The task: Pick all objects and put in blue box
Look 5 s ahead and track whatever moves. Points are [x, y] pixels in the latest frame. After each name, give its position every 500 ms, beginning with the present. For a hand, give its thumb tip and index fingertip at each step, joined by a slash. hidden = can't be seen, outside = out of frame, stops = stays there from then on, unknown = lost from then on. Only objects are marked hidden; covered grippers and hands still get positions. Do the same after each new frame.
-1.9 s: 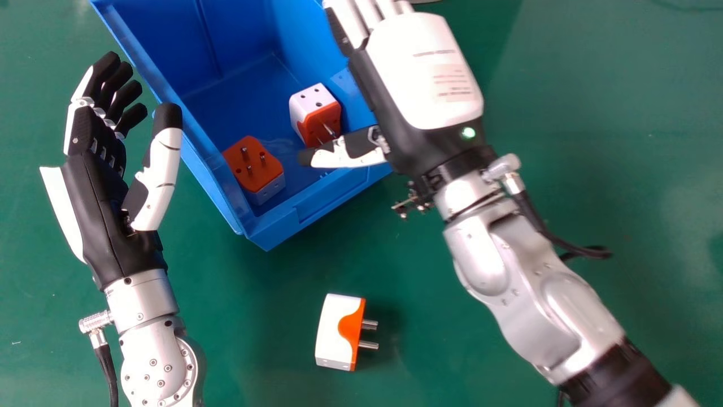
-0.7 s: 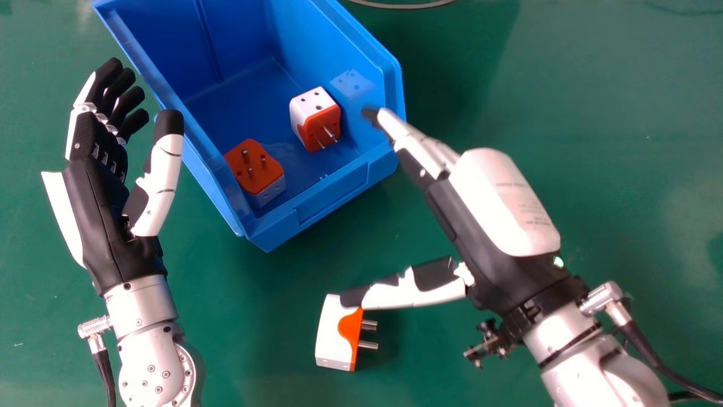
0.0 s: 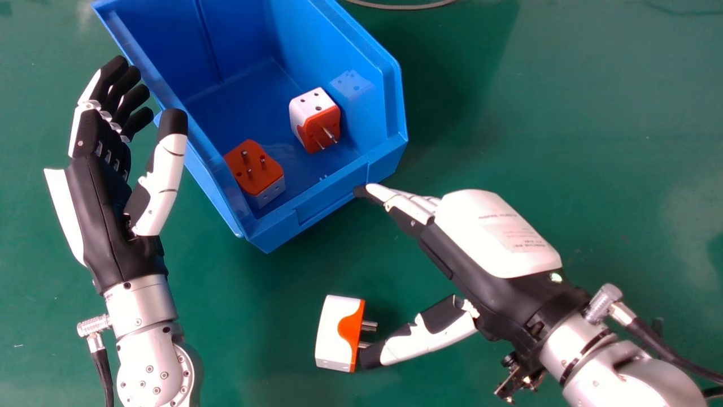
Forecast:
right robot hand: [356, 360]/[357, 191] [345, 381]/[342, 215] [331, 387]/[334, 230] [325, 391]/[328, 241] [319, 396]/[322, 253] [320, 391]/[326, 257] [317, 379]/[319, 257] [328, 380]/[313, 287] [326, 381]/[311, 293] [322, 383]/[309, 298] [315, 386]/[306, 302]

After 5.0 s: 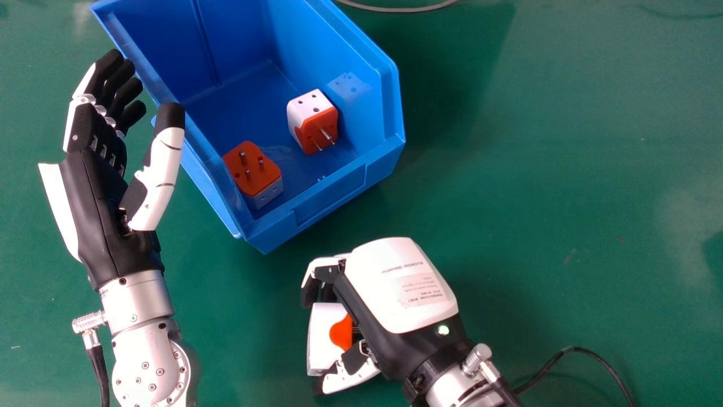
white and orange plug adapter: [332, 338] [313, 328] [306, 326] [300, 318] [304, 301] [324, 253] [362, 173] [350, 121] [311, 104] [301, 105] [300, 108]
right robot hand: [315, 386]/[306, 302] [300, 379]/[290, 291] [293, 376]/[284, 288] [284, 369]/[279, 282] [285, 352]/[287, 263] [301, 301]/[315, 213] [333, 221]/[358, 131] [318, 173]/[345, 76] [287, 156]/[295, 60] [283, 154]/[278, 65] [286, 155]/[272, 73]

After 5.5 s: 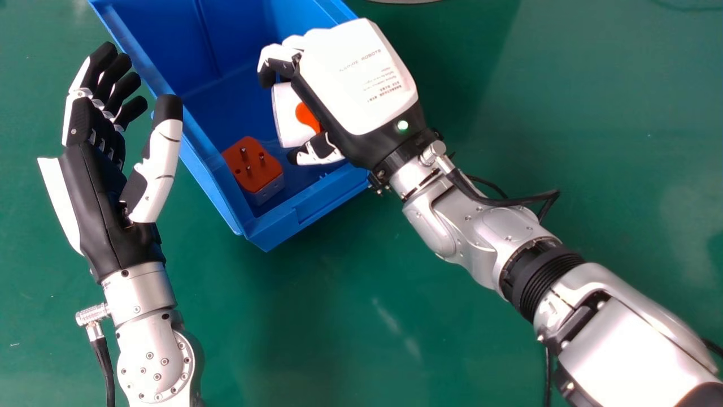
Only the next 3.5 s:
white and orange plug adapter: [298, 112] [267, 93] [252, 83] stops
left robot hand: [168, 99]/[141, 102] [168, 99]/[140, 102] [168, 98]/[140, 100] [170, 101]/[141, 103] [172, 108]/[144, 109] [174, 114]/[146, 114] [170, 118]/[143, 117] [170, 123]/[144, 121]
right robot hand: [289, 156]/[265, 81] [292, 149]/[245, 43] [286, 142]/[243, 11] [306, 142]/[306, 18] [347, 147]/[407, 48] [387, 153]/[507, 78] [414, 159]/[499, 110] [434, 161]/[500, 125]

